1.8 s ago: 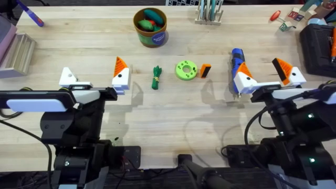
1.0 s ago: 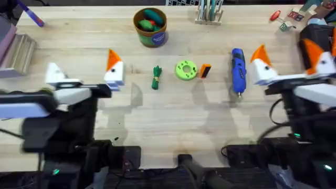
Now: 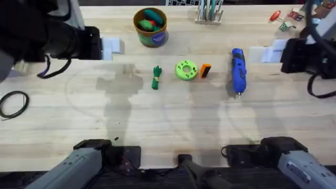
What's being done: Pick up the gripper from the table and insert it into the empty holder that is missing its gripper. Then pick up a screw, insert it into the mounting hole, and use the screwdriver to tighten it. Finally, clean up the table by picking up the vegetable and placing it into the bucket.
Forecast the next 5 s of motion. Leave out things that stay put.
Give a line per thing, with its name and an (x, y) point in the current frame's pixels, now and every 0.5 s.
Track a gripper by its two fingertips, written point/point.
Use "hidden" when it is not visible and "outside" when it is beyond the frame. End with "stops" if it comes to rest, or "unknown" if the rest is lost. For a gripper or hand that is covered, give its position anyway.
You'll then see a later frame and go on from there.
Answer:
left gripper: (62, 42)/(120, 45) (76, 48)/(129, 52) (89, 53)/(139, 59) (105, 58)/(149, 65) (122, 63)/(160, 71) (130, 65)/(164, 74) (133, 67)/(164, 76) (141, 69)/(160, 76) (146, 69)/(155, 75) (147, 51)/(153, 57) (139, 42)/(157, 50)
right gripper: (253, 56)/(302, 54) (252, 58)/(299, 56) (251, 60)/(296, 59) stops

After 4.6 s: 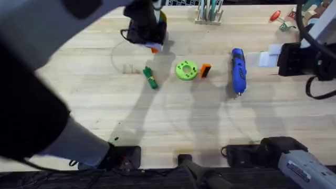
left gripper: (146, 46)/(153, 53) (137, 41)/(157, 49) (127, 35)/(162, 45) (118, 30)/(165, 42) (117, 29)/(163, 42) (109, 27)/(159, 38) (89, 24)/(153, 30) (69, 22)/(142, 23) (83, 33)/(140, 30) (92, 48)/(141, 47) (98, 57)/(145, 61)

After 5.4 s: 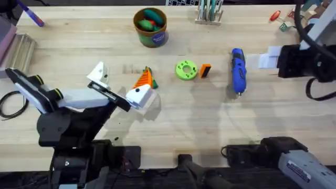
left gripper: (102, 62)/(148, 68) (110, 65)/(154, 77) (132, 71)/(169, 103) (137, 74)/(171, 110) (138, 76)/(171, 112) stops
right gripper: (251, 62)/(295, 61) (251, 62)/(295, 61) (251, 62)/(295, 61) (251, 62)/(295, 61) (251, 62)/(295, 61) (251, 62)/(295, 61) (251, 62)/(295, 61) (250, 59)/(294, 58) (233, 59)/(273, 57) (204, 62)/(236, 59) (201, 64)/(231, 62)

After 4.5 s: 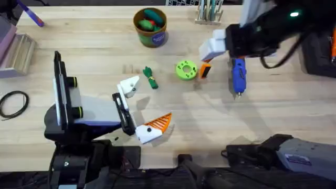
orange gripper finger with black pad: (205, 71) (205, 71) (205, 71) (205, 71) (205, 71) (205, 71) (205, 71) (205, 71) (207, 69) (210, 67) (212, 64)
right gripper: (204, 62)/(236, 59) (201, 64)/(231, 62) (197, 67)/(225, 66) (194, 69)/(220, 69) (194, 68)/(220, 68) (193, 69)/(218, 69) (193, 69)/(218, 68) (193, 70)/(217, 69) (196, 68)/(216, 68) (202, 65)/(217, 66) (209, 62)/(217, 64)

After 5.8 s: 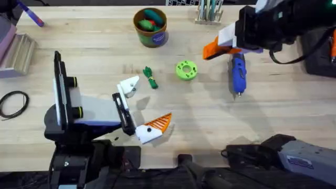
orange gripper finger with black pad: (213, 51) (197, 61) (180, 70) (163, 80) (165, 92) (160, 89) (155, 87) (152, 87) (149, 88) stops
right gripper: (208, 48)/(216, 53) (194, 58)/(201, 63) (180, 68)/(185, 74) (165, 78)/(170, 84) (169, 88)/(175, 94) (164, 84)/(170, 90) (159, 83)/(165, 88) (155, 83)/(161, 89) (153, 84)/(159, 90) (152, 83)/(158, 90) (150, 82)/(157, 88)

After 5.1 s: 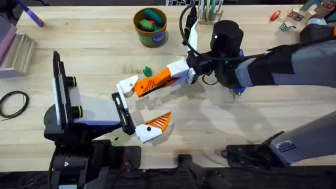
orange gripper finger with black pad: (146, 87) (143, 86) (140, 86) (137, 86) (137, 85) (137, 85) (136, 85) (137, 85) stops
left gripper: (138, 75)/(171, 111) (137, 75)/(171, 111) (137, 75)/(171, 110) (136, 75)/(171, 110) (136, 75)/(170, 109) (136, 74)/(170, 109) (136, 74)/(170, 109) (140, 76)/(170, 109) (157, 82)/(171, 112) stops
right gripper: (150, 81)/(156, 88) (147, 81)/(154, 88) (144, 81)/(151, 88) (141, 81)/(149, 88) (141, 80)/(148, 87) (140, 80)/(148, 87) (140, 80)/(148, 87) (139, 78)/(148, 87) (141, 70)/(157, 83) (160, 63)/(179, 69) (178, 56)/(201, 55)

